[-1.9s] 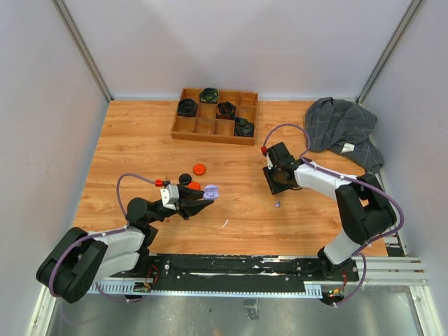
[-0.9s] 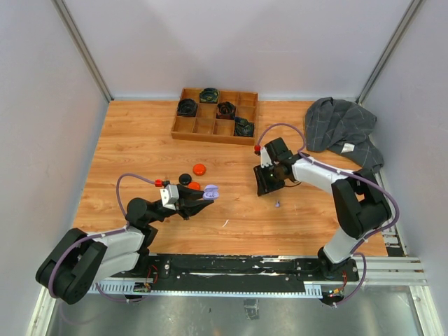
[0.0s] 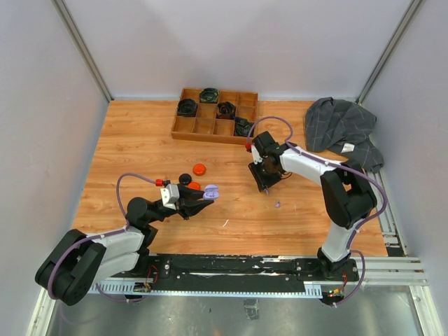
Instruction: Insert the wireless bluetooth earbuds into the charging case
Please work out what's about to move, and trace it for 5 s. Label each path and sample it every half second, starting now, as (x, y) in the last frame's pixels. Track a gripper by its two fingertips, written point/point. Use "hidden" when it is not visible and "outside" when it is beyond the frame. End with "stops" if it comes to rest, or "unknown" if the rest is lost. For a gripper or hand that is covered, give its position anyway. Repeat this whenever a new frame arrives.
lavender charging case: (211, 192) (211, 192) (211, 192) (209, 190) (208, 188) (206, 186) stops
lavender earbud: (266, 190) (266, 190) (265, 192) hidden hidden hidden hidden hidden hidden (207, 186) (207, 186)
robot's left gripper: (212, 194)/(214, 200) (212, 194)/(214, 200) (212, 194)/(214, 200) (211, 193)/(213, 199) (209, 190)/(211, 196) (208, 188)/(210, 193) (207, 187)/(209, 193) stops
robot's right gripper: (260, 190)/(267, 187) (260, 190)/(265, 188) (261, 191)/(265, 190) (249, 178)/(252, 176) (228, 175)/(232, 173) (209, 181)/(212, 178) (200, 184)/(203, 181) (200, 187)/(203, 184) (199, 189)/(205, 183) (212, 189)/(223, 178) (256, 187)/(272, 180)

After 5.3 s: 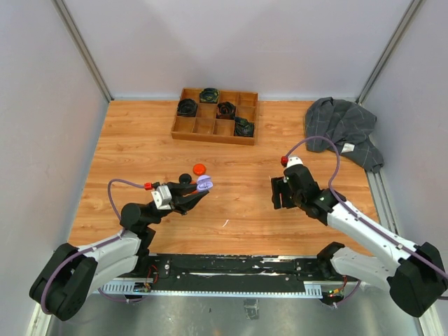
robot's right gripper: (273, 199)/(289, 195) (271, 209)/(287, 206) (262, 207)/(276, 205) (254, 205)/(267, 203) (250, 198)/(262, 192) (263, 200)/(270, 193) (264, 201)/(269, 196) (264, 200)/(267, 198) (249, 189)/(252, 186) (233, 183)/(236, 180) (216, 184)/(220, 181)

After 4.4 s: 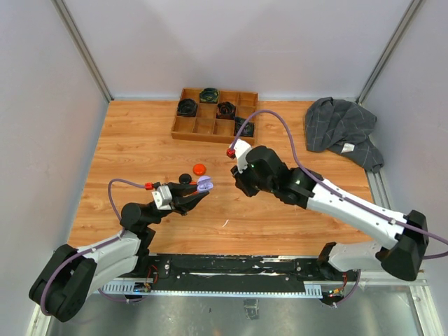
lavender charging case: (204, 184) (204, 184) (204, 184) (204, 184) (204, 184) (204, 184) (207, 188) (209, 193) (210, 194) (210, 193) (208, 181)
lavender earbud: (207, 186) (207, 186) (207, 186) hidden hidden hidden (210, 191) (212, 195) (213, 196) hidden hidden
lavender earbud: hidden hidden (211, 181) (207, 182) (205, 183) (202, 186) (204, 191) (206, 195) (207, 197) hidden hidden
robot's left gripper: (206, 185)/(209, 191) (206, 185)/(209, 191) (206, 185)/(209, 191) (206, 185)/(209, 191) (206, 186)/(209, 192) (206, 185)/(209, 191) (208, 189)/(211, 195) (211, 194)/(213, 200) (211, 195)/(213, 201) (211, 194)/(213, 200) (210, 179)/(213, 183)
robot's right gripper: (237, 184)/(240, 181) (219, 184)/(222, 181) (210, 181)/(213, 178) (206, 183)/(209, 180) (206, 183)/(209, 180) (204, 185)/(212, 178) (212, 198)/(223, 172) (219, 210)/(219, 181) (216, 218)/(211, 190) (219, 218)/(214, 189) (232, 207)/(240, 180)

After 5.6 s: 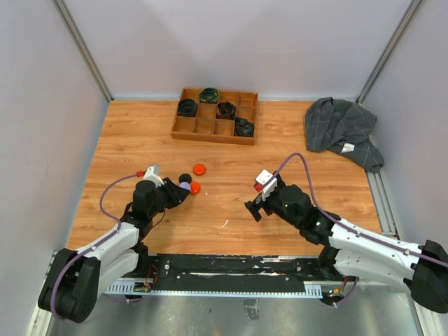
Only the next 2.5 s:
robot's left gripper: (185, 192)/(189, 190) (182, 196)/(186, 194) (187, 193)/(195, 188) (173, 195)/(188, 185) (152, 176)/(171, 170) (140, 178)/(160, 175)
robot's right gripper: (245, 202)/(263, 182) (250, 196)/(270, 177) (251, 195)/(272, 177) (254, 196)/(275, 179) (271, 189)/(296, 177) (285, 185)/(313, 179)

